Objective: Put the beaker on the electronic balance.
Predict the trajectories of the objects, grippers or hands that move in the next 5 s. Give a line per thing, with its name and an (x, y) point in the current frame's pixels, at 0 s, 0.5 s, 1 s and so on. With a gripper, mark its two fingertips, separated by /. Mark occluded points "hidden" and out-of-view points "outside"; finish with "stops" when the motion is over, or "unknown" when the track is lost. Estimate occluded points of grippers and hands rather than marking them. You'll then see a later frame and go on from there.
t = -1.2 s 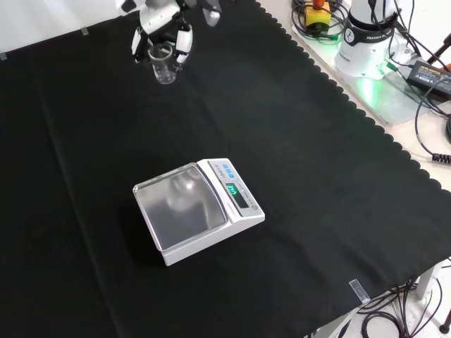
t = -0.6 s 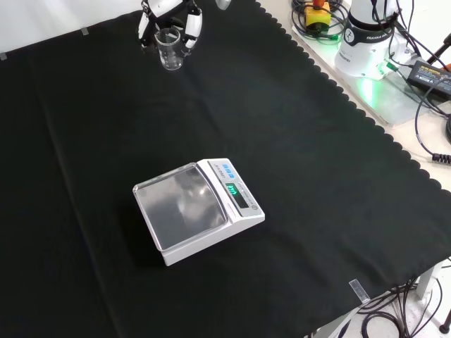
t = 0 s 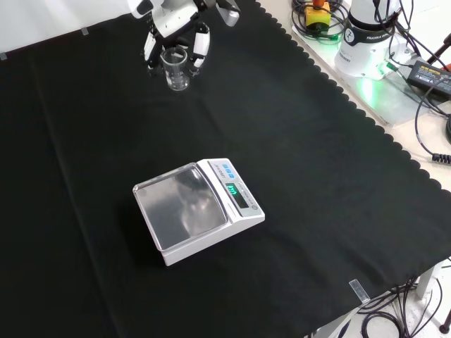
clear glass beaker: (176, 68) (174, 86) (172, 108) (172, 133) (178, 154) (182, 169) (183, 181) (177, 190) (176, 191) stops
black and white robot gripper: (155, 73)/(192, 71) (153, 91)/(190, 88) (151, 113)/(189, 109) (151, 139)/(190, 133) (158, 162)/(195, 154) (162, 177)/(199, 169) (162, 191)/(199, 182) (158, 201)/(193, 192) (156, 201)/(192, 193) stops

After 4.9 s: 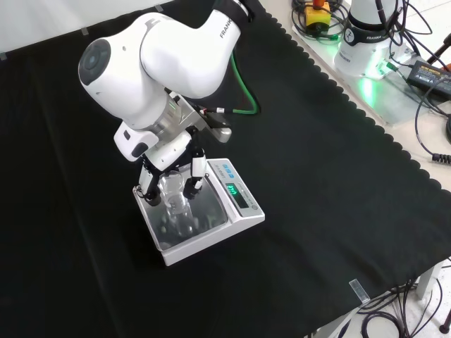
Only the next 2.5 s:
black and white robot gripper: (154, 201)/(189, 193) (154, 201)/(190, 194) (158, 203)/(193, 196) (159, 207)/(195, 200) (155, 207)/(197, 203) (151, 204)/(201, 204)

